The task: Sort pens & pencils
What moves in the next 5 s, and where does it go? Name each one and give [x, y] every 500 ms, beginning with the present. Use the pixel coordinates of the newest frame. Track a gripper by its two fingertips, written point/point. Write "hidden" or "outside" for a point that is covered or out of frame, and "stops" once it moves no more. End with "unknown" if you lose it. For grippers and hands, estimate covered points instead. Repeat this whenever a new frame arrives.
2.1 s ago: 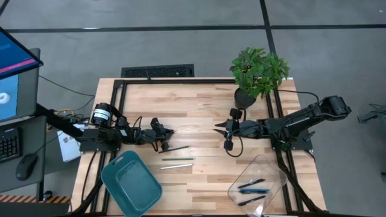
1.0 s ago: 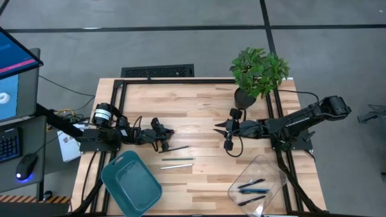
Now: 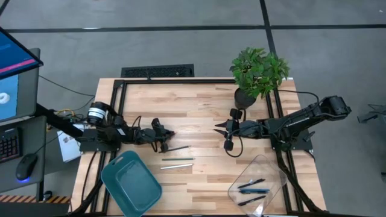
red pencil: [162, 133] [161, 133] [161, 133] [159, 130] [157, 127] [159, 124] [160, 124] [152, 142] [144, 159] [136, 177] [136, 181]
robot's left gripper: [175, 133]/[175, 133] [175, 131]/[175, 132] [175, 131]/[175, 132] [175, 129]/[175, 129] [172, 125]/[172, 125] [174, 122]/[174, 122] [176, 123]/[176, 123] [168, 145]/[168, 146] [154, 174]/[154, 174] [148, 181]/[148, 182] [143, 185]/[143, 185]
robot's right gripper: [214, 129]/[215, 125] [214, 129]/[215, 125] [214, 129]/[215, 125] [214, 129]/[215, 125] [214, 129]/[215, 125] [214, 129]/[215, 125] [214, 129]/[215, 125] [214, 135]/[214, 131] [213, 142]/[213, 137] [214, 145]/[214, 141] [214, 145]/[214, 141]

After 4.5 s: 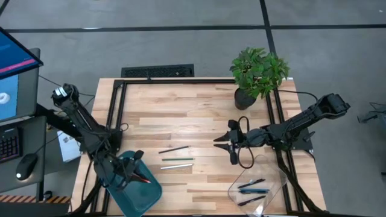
red pencil: [136, 177] [136, 181] [136, 185] [133, 190] stops
robot's left gripper: [148, 181]/[148, 182] [143, 185]/[143, 185] [146, 180]/[145, 183] [148, 176]/[147, 179] [161, 146]/[161, 149] [168, 124]/[169, 126] [176, 132]/[177, 135] [180, 142]/[180, 145] [177, 143]/[178, 146] [182, 146]/[183, 149] [183, 146]/[183, 149]

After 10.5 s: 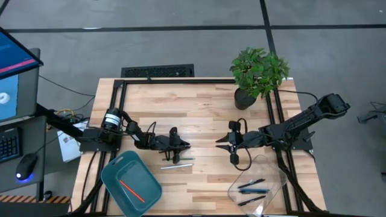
black pencil: [175, 149] [175, 149] [175, 148] [175, 147] [175, 146] [175, 146] hidden hidden hidden [171, 139] [164, 154]
robot's left gripper: [187, 145]/[188, 147] [187, 145]/[188, 147] [187, 146]/[188, 147] [187, 147]/[187, 147] [188, 147]/[188, 147] [188, 147]/[188, 147] [189, 148]/[189, 148] [189, 146]/[189, 146] [186, 142]/[186, 142] [185, 137]/[185, 138] [180, 157]/[180, 158]

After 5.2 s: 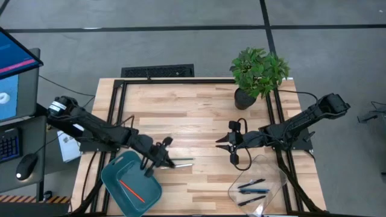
black pencil: [160, 162] [151, 175] [140, 180] [135, 182] [136, 184] [138, 183] [141, 179] [144, 176] stops
robot's left gripper: [176, 166]/[175, 167] [165, 183]/[164, 183] [150, 189]/[150, 190] [146, 190]/[146, 191] [150, 194]/[149, 194] [152, 190]/[151, 191] [152, 186]/[151, 189] [152, 186]/[150, 190] [148, 160]/[148, 164] [164, 137]/[165, 140] [176, 136]/[177, 140]

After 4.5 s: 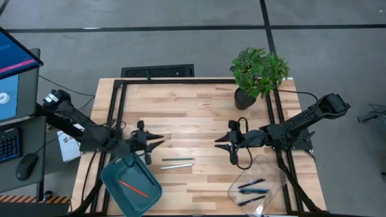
robot's left gripper: [164, 137]/[165, 140] [176, 136]/[177, 140] [183, 149]/[183, 153] [183, 154]/[183, 157] [181, 155]/[181, 158] [183, 155]/[183, 158] [183, 153]/[183, 156] [186, 157]/[186, 161] [188, 156]/[188, 159] stops

